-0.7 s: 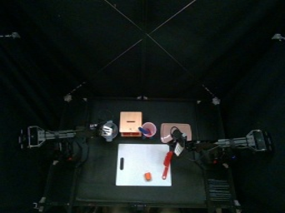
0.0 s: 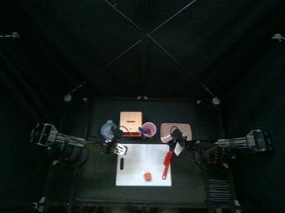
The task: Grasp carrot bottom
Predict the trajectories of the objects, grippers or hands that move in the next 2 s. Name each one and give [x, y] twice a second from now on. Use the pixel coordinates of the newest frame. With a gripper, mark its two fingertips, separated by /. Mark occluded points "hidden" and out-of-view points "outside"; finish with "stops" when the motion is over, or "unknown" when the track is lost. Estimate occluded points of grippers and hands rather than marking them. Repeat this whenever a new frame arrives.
left gripper: [127, 148]/[125, 154] [140, 158]/[138, 165] [145, 163]/[143, 170] [149, 169]/[148, 175] [152, 172]/[151, 178]

